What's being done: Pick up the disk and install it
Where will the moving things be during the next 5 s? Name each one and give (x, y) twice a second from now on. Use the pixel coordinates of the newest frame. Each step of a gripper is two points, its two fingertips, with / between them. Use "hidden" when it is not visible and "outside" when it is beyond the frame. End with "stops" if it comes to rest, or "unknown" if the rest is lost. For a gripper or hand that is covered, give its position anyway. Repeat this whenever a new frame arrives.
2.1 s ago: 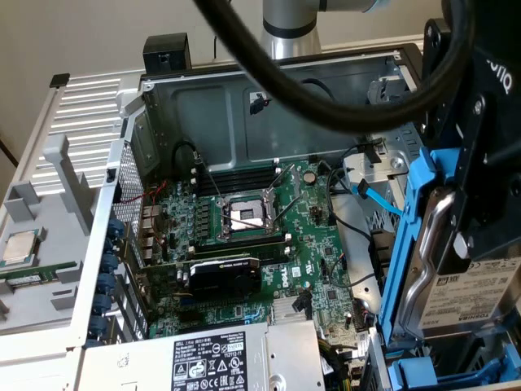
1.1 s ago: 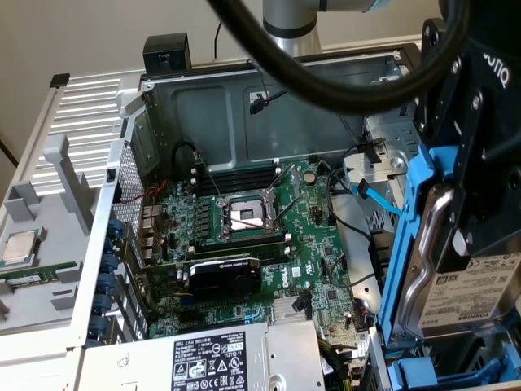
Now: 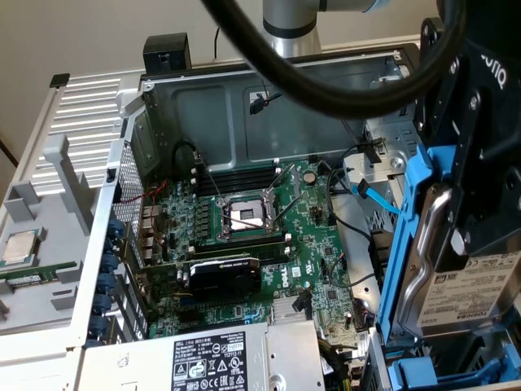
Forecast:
hard disk in blue caddy: (460, 248) (459, 251) (458, 253) (457, 256) (458, 257) (460, 257) (460, 258) stops
black two-finger gripper: (449, 266)/(442, 244) (448, 269)/(441, 246) (447, 272)/(440, 249) (446, 275)/(439, 252) (448, 275)/(440, 253) (449, 276)/(442, 253) (449, 277)/(441, 254) stops

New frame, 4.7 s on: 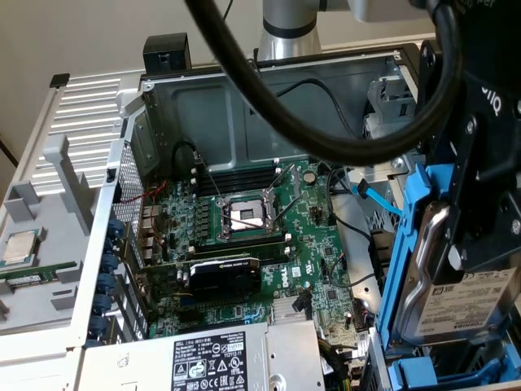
hard disk in blue caddy: (458, 261) (458, 262) (458, 263) (457, 264) (457, 265) (456, 266) (456, 267) (455, 268) (447, 298) (436, 337) (436, 337)
black two-finger gripper: (447, 279)/(440, 257) (446, 281)/(439, 258) (446, 282)/(438, 259) (445, 284)/(438, 261) (444, 285)/(437, 262) (444, 286)/(437, 263) (444, 287)/(436, 264) (443, 288)/(436, 265) (444, 291)/(431, 253) (446, 296)/(425, 237) (446, 296)/(425, 237)

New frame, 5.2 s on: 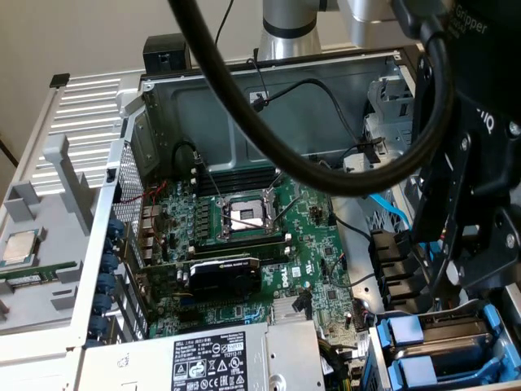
black two-finger gripper: (446, 296)/(425, 237) (447, 295)/(426, 237) (450, 293)/(429, 236) (463, 287)/(442, 232) (478, 280)/(458, 227) (484, 277)/(463, 224) (488, 270)/(468, 219) (493, 261)/(472, 212) (501, 246)/(480, 200) (500, 243)/(480, 197) (496, 244)/(477, 197)

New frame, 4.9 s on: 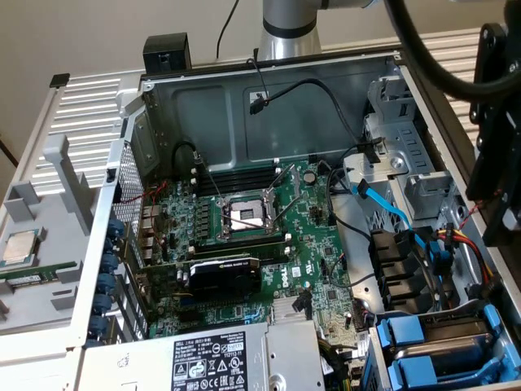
black two-finger gripper: (497, 243)/(479, 196) (489, 247)/(472, 201) (482, 250)/(467, 205) (479, 250)/(466, 205) (479, 254)/(465, 203) (478, 259)/(463, 205) (473, 265)/(461, 211) (470, 266)/(459, 212) (465, 268)/(457, 214) (457, 269)/(453, 216) (450, 270)/(449, 218)

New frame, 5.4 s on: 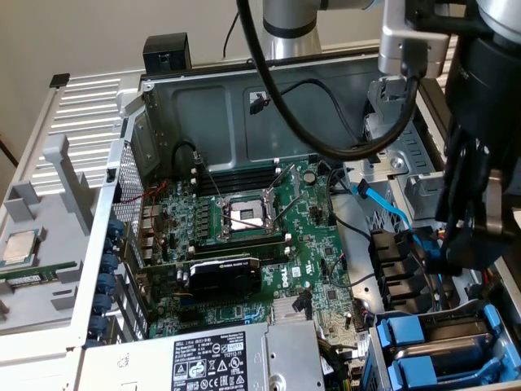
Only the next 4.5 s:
black two-finger gripper: (444, 270)/(445, 219) (440, 270)/(443, 219) (439, 270)/(443, 219) (439, 270)/(444, 220) (440, 271)/(445, 221) (438, 270)/(444, 224) (436, 268)/(442, 228) (435, 266)/(440, 232) (437, 267)/(440, 233) (441, 272)/(443, 243)

